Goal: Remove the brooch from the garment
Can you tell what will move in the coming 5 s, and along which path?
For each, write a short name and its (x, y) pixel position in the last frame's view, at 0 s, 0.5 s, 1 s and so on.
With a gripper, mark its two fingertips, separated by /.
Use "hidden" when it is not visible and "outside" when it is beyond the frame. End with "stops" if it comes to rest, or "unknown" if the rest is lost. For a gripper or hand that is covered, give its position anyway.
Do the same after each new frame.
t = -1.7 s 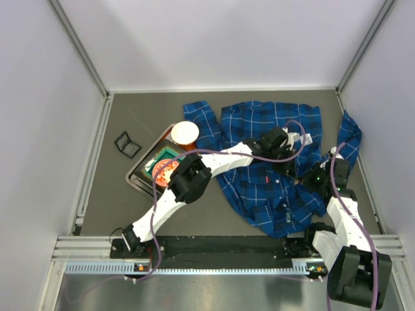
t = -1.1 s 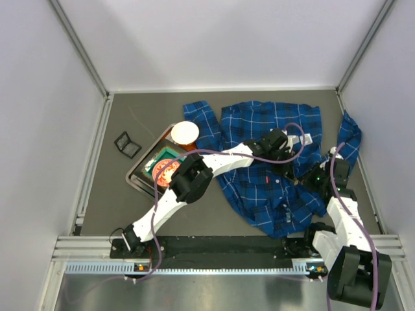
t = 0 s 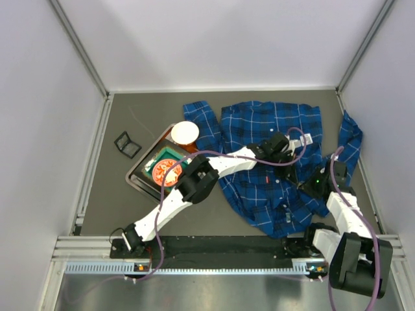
gold brooch: (299, 186) (300, 184) (300, 182) (300, 182) (299, 183) (300, 184) (303, 181) (305, 182) (307, 182) (310, 180) (312, 179)
left gripper: (298, 183)/(296, 184) (299, 182)/(297, 183) (298, 180)/(296, 180) (299, 180)/(297, 181) (298, 181)/(296, 181) (298, 182)/(296, 183) (296, 169)/(293, 170) (293, 176)/(291, 177) (291, 184)/(288, 185) (288, 182)/(285, 183) (284, 180)/(281, 180)
right gripper: (300, 185)/(300, 187) (301, 184)/(301, 185) (301, 180)/(302, 182) (301, 181)/(302, 183) (300, 181)/(301, 183) (301, 183)/(301, 184) (304, 179)/(305, 181) (304, 180)/(306, 181) (306, 179)/(308, 180) (309, 178)/(311, 179) (313, 176)/(314, 178)

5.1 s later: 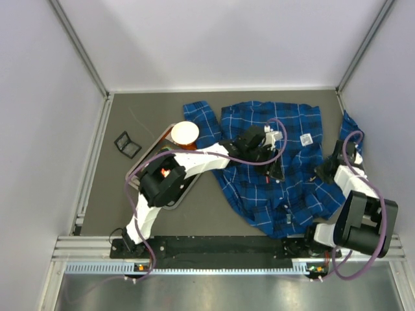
gold brooch: (313, 179) (317, 173) (321, 168) (272, 169) (250, 177) (246, 178) (246, 179) (244, 180) (244, 180) (246, 180) (248, 183)
left gripper: (284, 179)/(281, 180) (276, 177)/(273, 178) (268, 176)/(265, 176) (253, 170)/(250, 172) (241, 180)/(240, 182) (242, 179)/(241, 181) (245, 180)/(244, 182) (244, 183)/(243, 185) (243, 183)/(243, 185) (245, 183)/(244, 185) (247, 186)/(246, 188)
right gripper: (313, 176)/(314, 178) (318, 170)/(319, 173) (320, 165)/(322, 168) (272, 165)/(273, 168) (248, 172)/(249, 175) (243, 172)/(244, 175) (243, 173)/(244, 175) (244, 179)/(245, 182) (246, 188)/(246, 191) (242, 195)/(242, 197) (242, 193)/(242, 196)

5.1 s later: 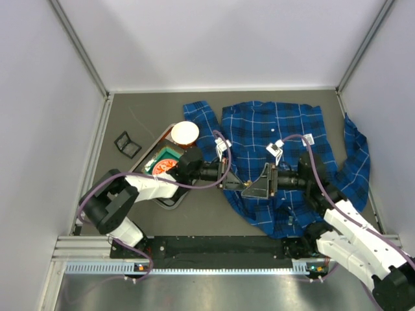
gold brooch: (248, 184) (251, 191) (249, 191) (248, 189) (247, 188) (247, 188) (247, 188) (248, 189) (248, 190) (246, 194) (245, 196)
left gripper: (248, 187)/(247, 189) (250, 191)/(249, 193) (248, 193)/(248, 195) (248, 192)/(247, 194) (247, 192)/(246, 194) (247, 192)/(246, 194) (247, 193)/(247, 195) (248, 193)/(247, 195) (247, 193)/(246, 196) (245, 196)/(244, 198) (244, 197)/(243, 200)
right gripper: (242, 193)/(242, 196) (244, 183)/(244, 185) (249, 188)/(249, 191) (248, 194)/(249, 196) stops

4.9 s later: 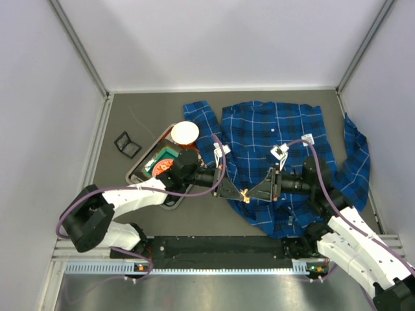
gold brooch: (245, 196) (244, 197) (244, 198) (243, 195) (229, 187) (223, 184) (219, 182) (217, 185) stops
left gripper: (244, 197)/(243, 200) (243, 198)/(243, 201) (243, 200)/(242, 202) (241, 200)/(240, 203) (222, 184)/(217, 192) (216, 178)/(212, 190) (212, 176)/(210, 189) (213, 180)/(212, 188) stops
right gripper: (246, 193)/(247, 196) (246, 195)/(247, 198) (246, 196)/(247, 200) (247, 194)/(248, 197) (232, 186)/(232, 189) (227, 184)/(227, 186) (223, 181)/(223, 183) (221, 185)/(221, 187) (219, 186)/(219, 188) (220, 186)/(220, 189) (224, 184)/(222, 189)

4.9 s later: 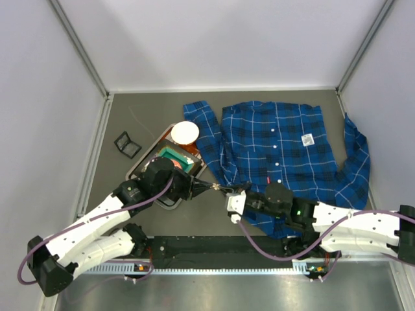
gold brooch: (217, 187) (205, 171) hidden hidden hidden hidden hidden hidden hidden hidden hidden
left gripper: (215, 185)/(214, 187) (203, 169)/(203, 172) (168, 153)/(169, 155) (154, 148)/(155, 150) (149, 148)/(151, 150) (144, 148)/(146, 149) (139, 147)/(141, 148) (134, 147)/(136, 149) (132, 148)/(134, 149) stops
right gripper: (221, 186)/(220, 189) (243, 168)/(232, 184) (251, 172)/(239, 189) (250, 176)/(238, 193) (248, 179)/(236, 196) (246, 182)/(235, 198) stops

